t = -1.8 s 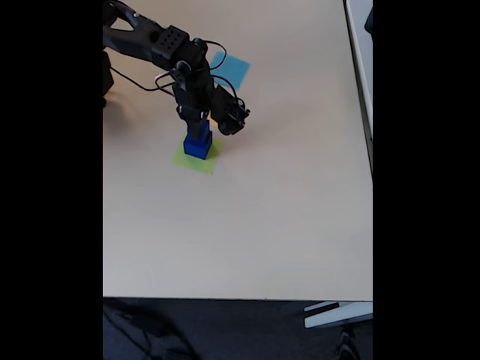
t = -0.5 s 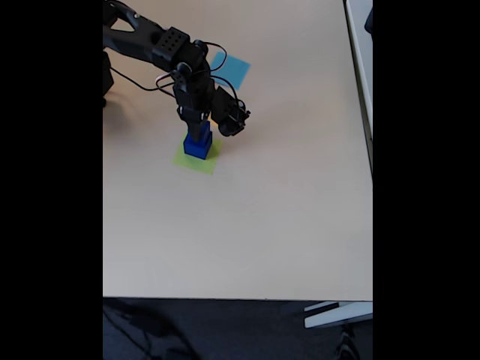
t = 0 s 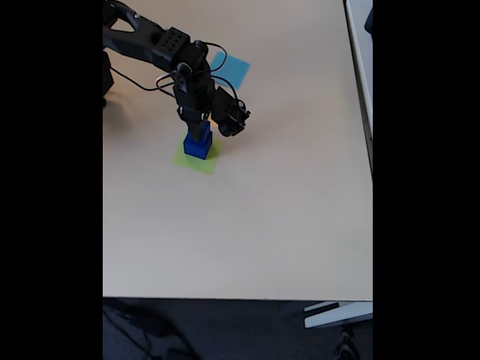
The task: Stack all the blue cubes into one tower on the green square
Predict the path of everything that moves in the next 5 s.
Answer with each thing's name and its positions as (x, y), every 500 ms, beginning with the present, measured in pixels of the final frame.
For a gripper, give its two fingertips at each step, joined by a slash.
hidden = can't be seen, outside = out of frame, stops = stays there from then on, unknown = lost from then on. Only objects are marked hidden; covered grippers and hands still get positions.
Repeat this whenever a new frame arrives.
gripper: (204, 126)/(199, 137) (204, 126)/(199, 138) (203, 128)/(197, 142) (203, 128)/(195, 146) (202, 128)/(194, 147) (202, 127)/(194, 146) (202, 129)/(194, 148) (202, 123)/(194, 143) (227, 73)/(225, 87) (243, 41)/(240, 55) (235, 56)/(230, 68)

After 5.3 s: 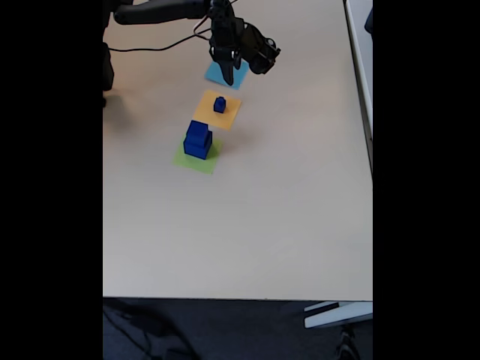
gripper: (239, 71)/(233, 83) (231, 80)/(225, 93) (228, 85)/(222, 97) (228, 90)/(222, 103) (226, 94)/(221, 105) (227, 94)/(222, 105) (225, 95)/(222, 101) (224, 95)/(223, 97) (224, 86)/(223, 88) (227, 72)/(227, 74) (229, 70)/(229, 72)

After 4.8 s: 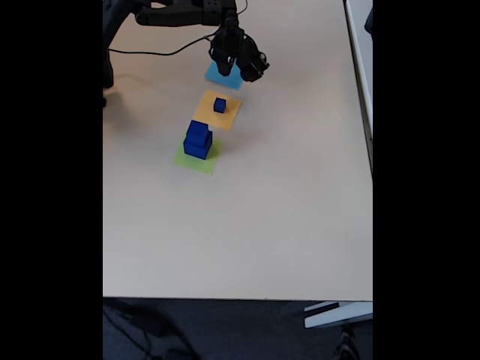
gripper: (229, 73)/(228, 74) (229, 66)/(228, 67) (229, 70)/(228, 71) (230, 70)/(228, 72) (231, 68)/(227, 74) (236, 58)/(230, 70) (230, 85)/(223, 99) (225, 90)/(219, 104) (227, 92)/(220, 108) (230, 94)/(223, 109) (227, 98)/(221, 112)

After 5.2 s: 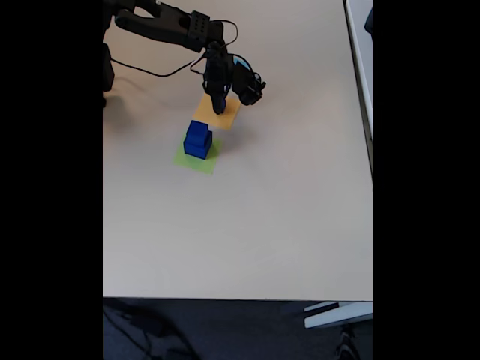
small blue cube: (220, 106) (223, 103) (221, 94) (211, 96) (205, 105) (208, 111) (204, 113) (201, 117) (200, 118) (198, 123) (197, 124)
gripper: (225, 100)/(221, 112) (225, 103)/(223, 108) (226, 90)/(223, 96) (214, 97)/(212, 103) (207, 101)/(204, 107) (212, 111)/(209, 117) (208, 112)/(205, 118) (205, 116)/(202, 121) (203, 117)/(201, 123) (202, 120)/(200, 126) (201, 121)/(198, 127)

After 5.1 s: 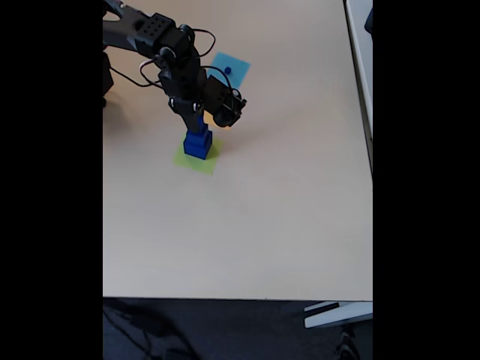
gripper: (201, 121)/(198, 127) (201, 122)/(198, 128) (202, 122)/(200, 128) (204, 120)/(201, 127) (204, 120)/(201, 128) (204, 120)/(200, 131) (208, 119)/(203, 134) (221, 89)/(219, 106) (232, 51)/(227, 68) (234, 49)/(225, 62) (233, 59)/(225, 71)

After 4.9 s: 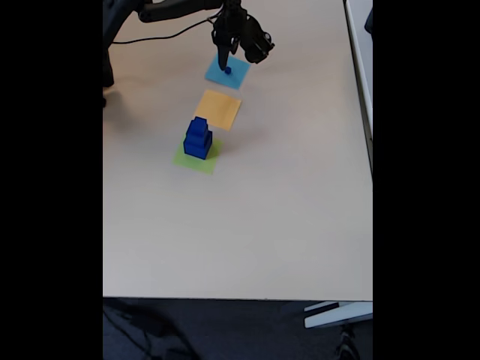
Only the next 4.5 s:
gripper: (234, 57)/(225, 70) (232, 63)/(224, 75) (234, 66)/(226, 78) (235, 70)/(227, 81) (234, 69)/(227, 80) (234, 68)/(230, 73) (236, 67)/(235, 69) (235, 68)/(235, 70) (237, 63)/(236, 65) (229, 63)/(228, 65)

